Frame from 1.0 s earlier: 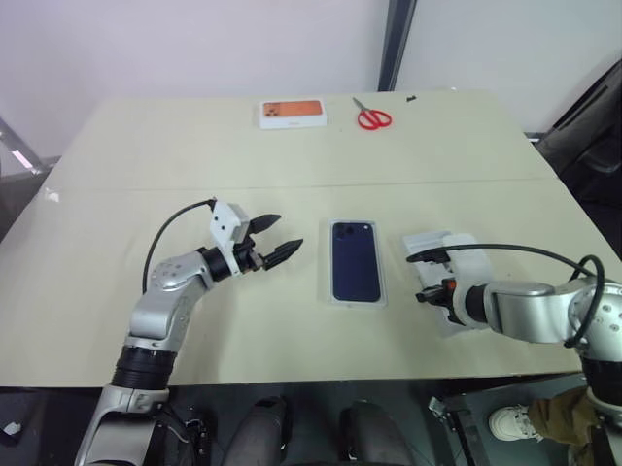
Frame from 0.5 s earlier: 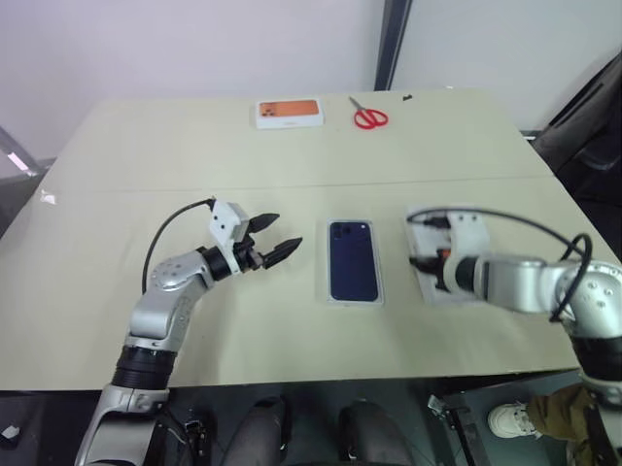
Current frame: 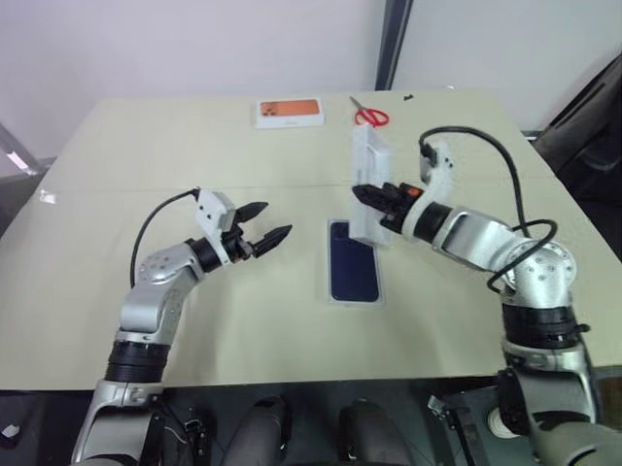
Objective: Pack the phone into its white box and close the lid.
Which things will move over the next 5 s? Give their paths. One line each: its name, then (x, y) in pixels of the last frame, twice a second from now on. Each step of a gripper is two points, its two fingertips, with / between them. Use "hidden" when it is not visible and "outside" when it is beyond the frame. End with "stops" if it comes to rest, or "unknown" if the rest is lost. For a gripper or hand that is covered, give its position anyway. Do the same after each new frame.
white box lid with blue phone picture: (371, 185) (321, 206) (300, 241) (309, 249) (334, 249) (339, 262) (340, 265) (345, 263) (351, 261) (357, 258) (359, 258)
left gripper: (269, 204)/(293, 225) (261, 196)/(285, 217) (259, 197)/(283, 217) (294, 238)/(294, 243) (327, 235)/(328, 239) (312, 237)/(314, 240) (301, 264)/(302, 267) (311, 265)/(313, 268) (317, 259)/(319, 262) (324, 252)/(326, 255) (327, 254)/(328, 257)
right gripper: (352, 188)/(357, 193) (307, 207)/(312, 212) (289, 243)/(294, 247) (297, 244)/(302, 248) (340, 218)/(346, 226) (363, 235)/(391, 221) (370, 239)/(379, 238) (374, 244)/(377, 248) (378, 248)/(381, 252) (382, 252)/(385, 256) (385, 256)/(387, 260)

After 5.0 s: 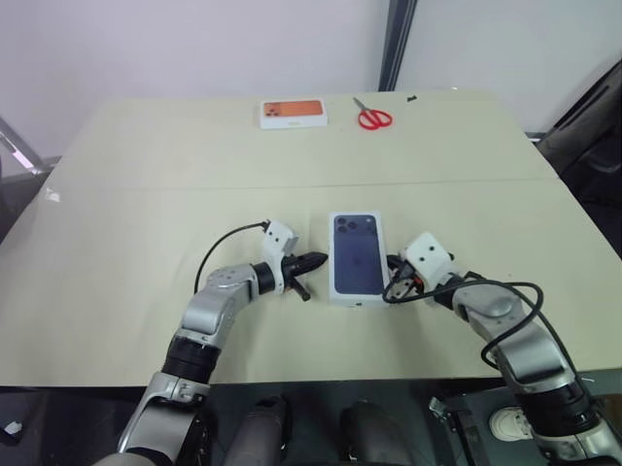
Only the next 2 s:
left gripper: (327, 254)/(328, 257) (318, 249)/(320, 251) (302, 232)/(311, 242) (286, 216)/(304, 234) (259, 212)/(284, 233)
right gripper: (385, 256)/(387, 260) (398, 249)/(400, 252) (391, 245)/(401, 238) (372, 253)/(391, 233) (366, 261)/(391, 230)

